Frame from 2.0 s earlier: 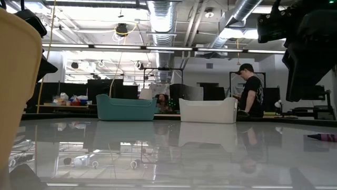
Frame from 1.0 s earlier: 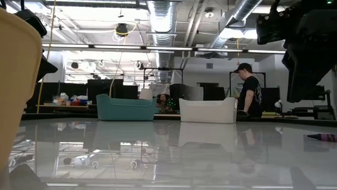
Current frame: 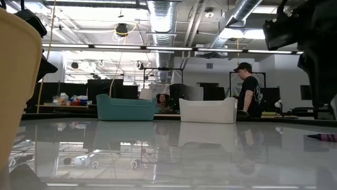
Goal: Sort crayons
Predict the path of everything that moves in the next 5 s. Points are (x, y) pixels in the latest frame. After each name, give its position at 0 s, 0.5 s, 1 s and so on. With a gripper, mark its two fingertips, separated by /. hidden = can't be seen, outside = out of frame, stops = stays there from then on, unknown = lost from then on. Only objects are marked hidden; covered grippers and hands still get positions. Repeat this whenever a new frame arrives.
purple crayon: (332, 138) (332, 138) (332, 138) (332, 138) (332, 137) (333, 136) (336, 138) (335, 138) (311, 128) (307, 127) (303, 127)
robot's right gripper: (324, 103)/(318, 106) (318, 99)/(314, 103) (311, 95)/(307, 99) outside (334, 122)/(330, 119) outside outside outside (300, 125)/(300, 125) (297, 124)/(298, 124) (284, 123)/(284, 123)

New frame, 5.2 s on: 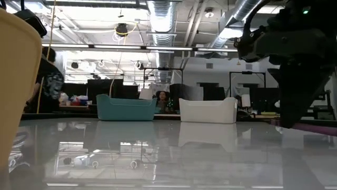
purple crayon: (301, 127) (299, 49) hidden hidden hidden hidden hidden hidden hidden hidden hidden
robot's right gripper: (288, 124)/(288, 124) (309, 26)/(309, 26) outside outside outside outside outside outside outside outside outside

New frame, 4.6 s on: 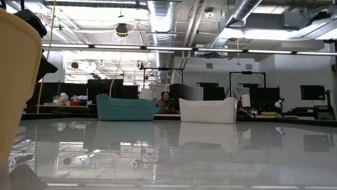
robot's left gripper: (56, 70)/(45, 54) (56, 70)/(44, 54) (56, 70)/(44, 54) (56, 70)/(44, 54) (56, 70)/(45, 54) (56, 70)/(44, 54) (69, 65)/(58, 61) (60, 37)/(40, 20) (49, 27)/(17, 6) (39, 21)/outside (43, 30)/(8, 9)
robot's right gripper: outside outside outside outside (265, 12)/(263, 15) (275, 27)/(272, 30) (271, 44)/(268, 47) (268, 44)/(267, 46) (266, 47)/(265, 49) (273, 47)/(270, 49) (262, 56)/(261, 57)

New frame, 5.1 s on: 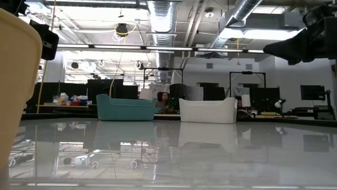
robot's left gripper: (46, 30)/(12, 11) (51, 31)/(19, 16) (64, 36)/(43, 24) (64, 36)/(42, 23) (64, 36)/(42, 23) (80, 47)/(69, 37) (90, 57)/(87, 50) (91, 62)/(92, 57) (90, 65)/(93, 60) stops

